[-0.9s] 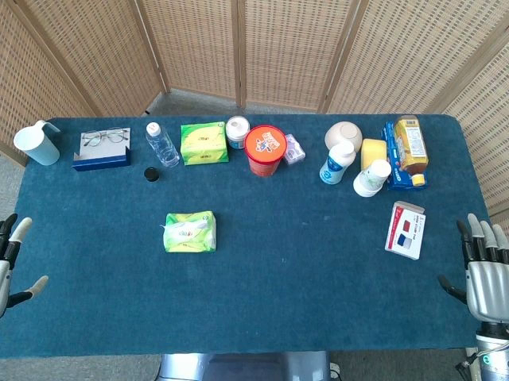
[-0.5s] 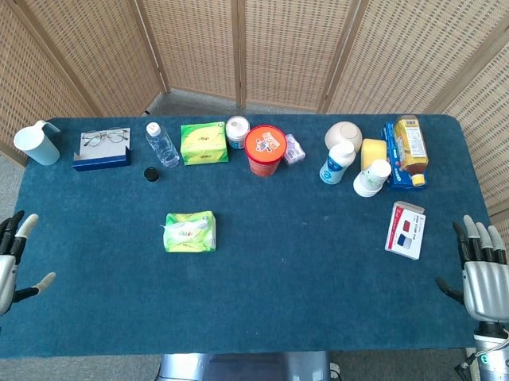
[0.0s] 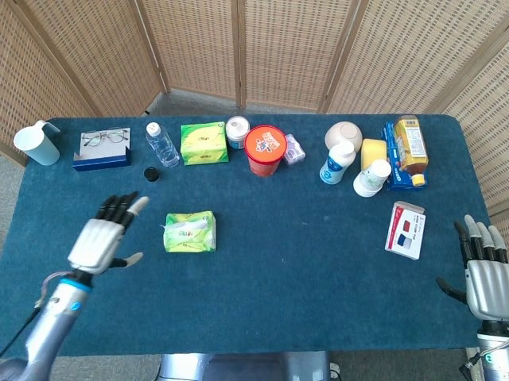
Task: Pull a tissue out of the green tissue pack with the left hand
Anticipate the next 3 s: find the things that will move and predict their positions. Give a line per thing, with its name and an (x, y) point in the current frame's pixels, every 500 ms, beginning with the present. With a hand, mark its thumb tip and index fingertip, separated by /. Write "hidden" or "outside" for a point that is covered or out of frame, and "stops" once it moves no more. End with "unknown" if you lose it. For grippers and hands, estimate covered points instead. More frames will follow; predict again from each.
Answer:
white tissue: (187, 228) (187, 228) (188, 226) (188, 226) (185, 218) (176, 225) (158, 259)
left hand: (142, 255)/(147, 198) (180, 241)/(194, 190) (184, 231)/(190, 215) (184, 229)/(188, 221) (168, 216)/(170, 208) (149, 227)/(150, 215) (130, 272)/(134, 259)
right hand: (438, 279)/(456, 223) (437, 279)/(455, 222) (436, 279)/(454, 222) (436, 279)/(455, 222) (436, 280)/(453, 223) (433, 281)/(448, 224) (430, 282)/(444, 225)

